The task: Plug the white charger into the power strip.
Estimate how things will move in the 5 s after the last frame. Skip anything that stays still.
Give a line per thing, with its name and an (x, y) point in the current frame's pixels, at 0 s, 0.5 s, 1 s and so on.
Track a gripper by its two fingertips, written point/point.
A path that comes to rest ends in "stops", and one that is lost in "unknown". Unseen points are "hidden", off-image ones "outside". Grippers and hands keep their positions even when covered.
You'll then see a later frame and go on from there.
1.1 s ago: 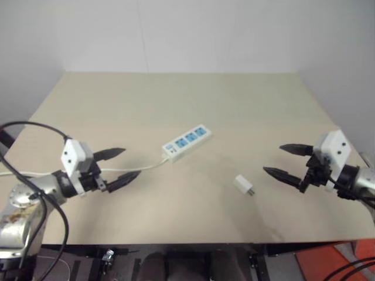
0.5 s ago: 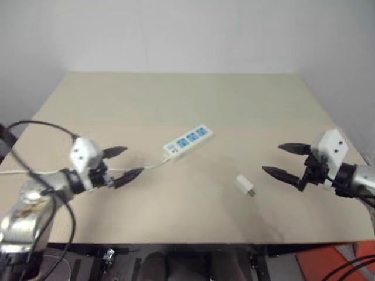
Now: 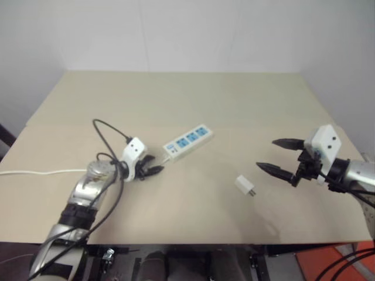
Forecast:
white power strip with blue sockets: (187, 143) (180, 150) (172, 170) (172, 170) (174, 171) (180, 172) (195, 189) (195, 190) stops
left gripper: (155, 157)/(164, 167) (156, 175)/(158, 178) (136, 186)/(141, 198) (153, 165)/(164, 186) (157, 166)/(168, 185) (161, 168)/(171, 187) (176, 178)/(180, 202) (176, 179)/(180, 203) (174, 181)/(178, 205) stops
right gripper: (272, 142)/(256, 163) (270, 142)/(254, 163) (263, 143)/(248, 165) (261, 142)/(245, 164) (259, 139)/(243, 161) (258, 134)/(242, 157) (258, 135)/(246, 152) (245, 157)/(243, 161) (238, 174)/(237, 180) (233, 181)/(231, 187) (232, 181)/(230, 187)

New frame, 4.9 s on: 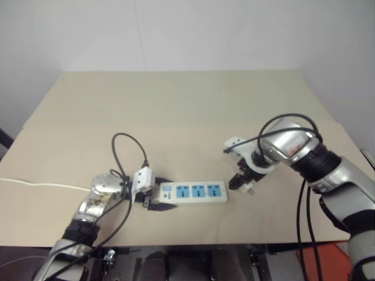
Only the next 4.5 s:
white charger: (244, 185) (244, 180) (222, 145) (198, 165) (188, 173) (180, 179) (182, 182) (186, 187) stops
right gripper: (231, 182)/(229, 188) (234, 175)/(233, 181) (215, 139)/(212, 143) (193, 156)/(188, 166) (183, 164)/(179, 174) (174, 170)/(171, 181) (176, 173)/(172, 184) (181, 179)/(178, 190) (182, 180)/(180, 194) (187, 177)/(188, 203)

